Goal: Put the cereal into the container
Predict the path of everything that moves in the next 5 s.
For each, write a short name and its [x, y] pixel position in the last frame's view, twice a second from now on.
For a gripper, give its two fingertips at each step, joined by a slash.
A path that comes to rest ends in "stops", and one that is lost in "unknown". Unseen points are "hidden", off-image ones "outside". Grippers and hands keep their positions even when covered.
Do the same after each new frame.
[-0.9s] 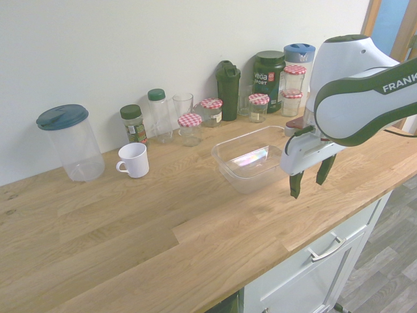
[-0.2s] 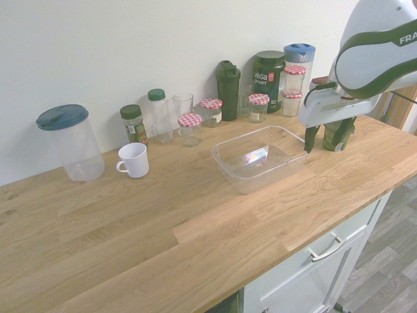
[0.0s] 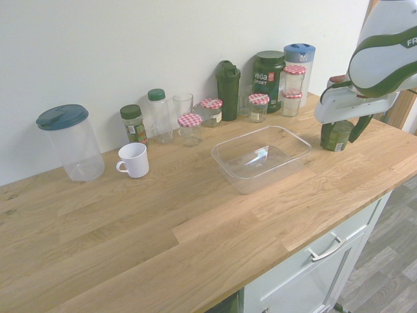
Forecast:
green cereal cup: [338, 135] [338, 135] [338, 135] [336, 134] [325, 125] [298, 104] [274, 109] [251, 137] [241, 151] [242, 153] [244, 154]
robot gripper: [323, 146]/[351, 142] [332, 155]/[358, 151] [323, 147]/[349, 146] [322, 143]/[347, 142] [311, 132]/[336, 131] [283, 111]/[310, 109] [259, 117]/[285, 114] [238, 146]/[262, 141] [229, 160]/[252, 154] [231, 162]/[254, 155] [235, 164]/[261, 156]

